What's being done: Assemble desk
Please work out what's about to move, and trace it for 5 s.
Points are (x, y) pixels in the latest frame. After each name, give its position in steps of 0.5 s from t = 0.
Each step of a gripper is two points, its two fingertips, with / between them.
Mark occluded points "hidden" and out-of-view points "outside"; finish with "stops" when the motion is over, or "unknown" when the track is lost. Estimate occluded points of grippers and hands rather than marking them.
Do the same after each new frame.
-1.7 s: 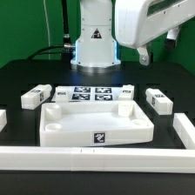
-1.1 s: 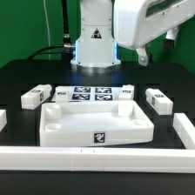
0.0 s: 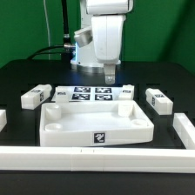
white square tabletop: (95, 123) (95, 123) (95, 123) (95, 123) (95, 123) (94, 123) (91, 123) (98, 126) (112, 131) (121, 132) (125, 133)
gripper: (115, 80)/(118, 72) (107, 85)/(107, 77) (107, 95)/(102, 87) (104, 111)/(101, 100) (104, 117)/(102, 105) (103, 113)/(103, 109) (103, 111)/(102, 110) (111, 114)/(111, 112) (127, 118)/(126, 117) (139, 122)/(139, 121) (139, 125)/(138, 119)

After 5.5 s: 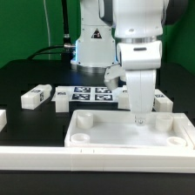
gripper: (141, 122)/(139, 110) (153, 102)/(155, 93) (153, 102)/(158, 93) (153, 99)/(173, 92) (153, 98)/(180, 93) (169, 95)/(193, 91) (159, 91)/(186, 88) (154, 92)/(180, 89) (150, 93)/(176, 91) (149, 101)/(175, 98) (150, 106)/(174, 103)

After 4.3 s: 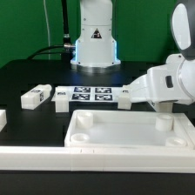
white table leg: (159, 101) hidden hidden hidden hidden (166, 77) (173, 74) (180, 69) (181, 71) (181, 73) (185, 79)
gripper: (150, 98)/(175, 95) (149, 106)/(174, 103) (154, 106)/(170, 104) (157, 103)/(168, 101) (162, 81)/(174, 80) (165, 77)/(178, 75) (171, 67)/(185, 66) (177, 54)/(192, 53) (182, 54)/outside (178, 51)/(193, 49) (183, 58)/outside

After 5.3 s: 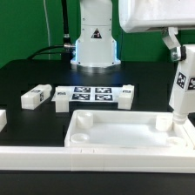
white table leg: (187, 83) (186, 93) (185, 103) (185, 106) (184, 109) (183, 111) (182, 111) stops
gripper: (183, 59)/outside (182, 69)/outside (182, 80)/outside (181, 82)/outside (181, 86)/outside (179, 89)/(193, 87) (173, 90)/outside (173, 77)/outside (171, 72)/outside (160, 77)/outside (168, 75)/outside

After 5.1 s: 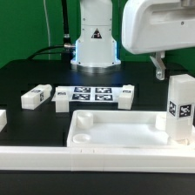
gripper: (167, 77)/outside (164, 91)/outside (168, 94)/(193, 90) (173, 93)/(189, 91) (171, 93)/(190, 93) (173, 92)/(191, 94) (170, 91)/outside (163, 93)/outside (166, 96)/outside (167, 98)/(193, 89) (175, 96)/(187, 92)

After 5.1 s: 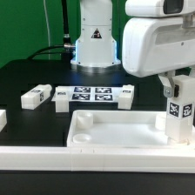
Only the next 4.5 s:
gripper: (174, 95)/(188, 92) (170, 94)/(189, 93) (171, 93)/(190, 94) (171, 93)/(193, 96) (165, 92)/outside (166, 94)/outside (171, 98)/outside (179, 97)/(191, 94) (177, 96)/(191, 94) (173, 96)/(192, 96)

